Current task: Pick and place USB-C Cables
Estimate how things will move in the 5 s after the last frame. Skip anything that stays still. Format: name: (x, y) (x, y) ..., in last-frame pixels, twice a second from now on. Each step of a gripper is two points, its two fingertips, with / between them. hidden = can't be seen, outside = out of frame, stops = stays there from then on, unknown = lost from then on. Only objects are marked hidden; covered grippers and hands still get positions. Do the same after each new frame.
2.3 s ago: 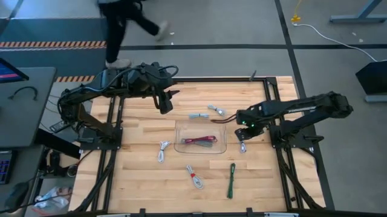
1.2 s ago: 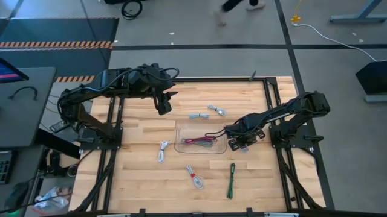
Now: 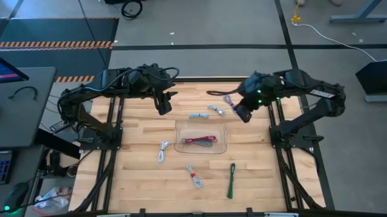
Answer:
small lavender coiled cable: (230, 102) (207, 121) (204, 131) (203, 130) (206, 133) (207, 132) stops
robot's left gripper: (175, 85)/(177, 92) (176, 90)/(178, 97) (175, 89)/(178, 97) (173, 89)/(175, 96) (173, 89)/(175, 96) (172, 89)/(175, 96) (172, 89)/(175, 96) (170, 91)/(172, 98) (153, 91)/(156, 98) (140, 116)/(146, 118) (150, 138)/(156, 139)
robot's right gripper: (234, 110)/(234, 109) (215, 126)/(215, 125) (209, 137)/(209, 136) (209, 131)/(209, 130) (212, 133)/(212, 133) (212, 134)/(212, 134) (213, 136)/(213, 132) (203, 132)/(203, 127) (207, 97)/(208, 91) (234, 69)/(236, 63) (240, 66)/(242, 59)

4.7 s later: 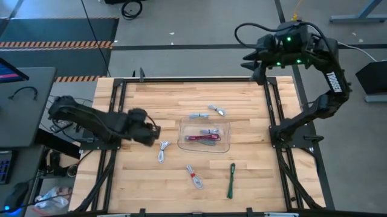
robot's left gripper: (146, 126)/(151, 128) (156, 144)/(161, 145) (154, 150)/(159, 150) (157, 152)/(162, 152) (156, 151)/(161, 152) (162, 153)/(166, 153) (161, 150)/(166, 151) (155, 151)/(160, 152) (154, 150)/(157, 150) (159, 149)/(162, 150) (156, 148)/(162, 149)
robot's right gripper: (240, 66)/(242, 60) (238, 67)/(240, 60) (234, 68)/(236, 61) stops

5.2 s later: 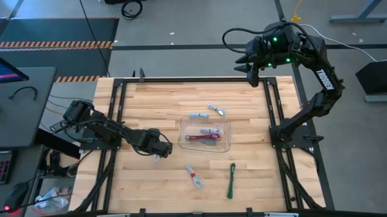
white coiled cable with black tie: (160, 151) (159, 151) (159, 145) (166, 126) (184, 109) (198, 123) (202, 129) (201, 130) stops
robot's left gripper: (158, 148)/(163, 149) (159, 148)/(160, 148) (157, 144)/(157, 144) (170, 115)/(170, 115) (182, 110)/(182, 110) (196, 124)/(196, 125) (201, 130)/(201, 131) (201, 128)/(201, 128) (202, 130)/(202, 130) (203, 128)/(203, 132) (208, 121)/(207, 125)
robot's right gripper: (234, 69)/(235, 63) (233, 69)/(235, 63) (233, 69)/(234, 62) (233, 69)/(234, 62) (230, 63)/(232, 58) (227, 56)/(230, 51) (227, 56)/(230, 51) (228, 57)/(230, 52) (228, 58)/(230, 53) stops

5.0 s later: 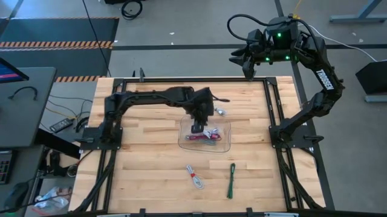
robot's left gripper: (208, 121)/(207, 125) (202, 106)/(202, 110) (200, 108)/(200, 112) (202, 113)/(202, 117) (202, 113)/(202, 117) (204, 111)/(204, 114) (201, 106)/(200, 110) (198, 134)/(197, 139) (195, 162)/(193, 167) (197, 180)/(195, 185) (196, 176)/(192, 183)
robot's right gripper: (229, 60)/(231, 55) (229, 60)/(231, 55) (229, 60)/(231, 54) (229, 59)/(231, 54) (229, 59)/(231, 54) (229, 59)/(231, 54) (229, 60)/(231, 55) (229, 64)/(231, 58) (229, 67)/(230, 62) (228, 72)/(229, 68) (227, 74)/(228, 69)

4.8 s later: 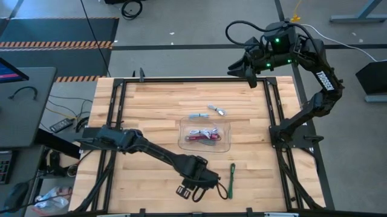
light grey coiled cable with red tie: hidden hidden hidden hidden hidden (212, 133) (216, 120) (216, 128) (216, 133) hidden (212, 141)
robot's left gripper: (195, 178)/(192, 184) (198, 171)/(193, 179) (197, 171)/(193, 178) (195, 176)/(194, 178) (198, 172)/(198, 174) (203, 138)/(203, 140) (212, 118)/(212, 120) (214, 132)/(214, 134) (210, 138)/(211, 139) (209, 141)/(209, 143) (210, 142)/(210, 144)
robot's right gripper: (227, 74)/(228, 69) (227, 74)/(228, 69) (227, 74)/(228, 69) (227, 73)/(228, 68) (227, 72)/(228, 68) (227, 72)/(228, 68) (225, 73)/(226, 68) (219, 75)/(220, 70) stops

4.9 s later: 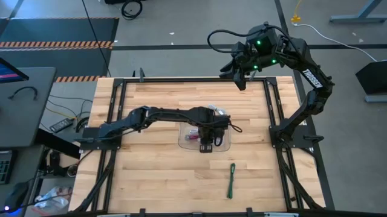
robot's left gripper: (209, 141)/(209, 143) (210, 143)/(210, 144) (209, 144)/(209, 145) (211, 143)/(211, 146) (212, 143)/(211, 146) (212, 141)/(212, 147) (217, 131)/(217, 138) (208, 101)/(209, 109) (176, 82)/(178, 92) (154, 80)/(155, 90) (152, 82)/(154, 92)
robot's right gripper: (219, 77)/(220, 72) (219, 77)/(220, 72) (219, 77)/(220, 72) (219, 77)/(220, 72) (220, 78)/(220, 73) (221, 80)/(221, 74) (221, 80)/(221, 75) (231, 86)/(232, 81) (232, 124)/(234, 121) (218, 171)/(222, 170) (233, 191)/(239, 189)

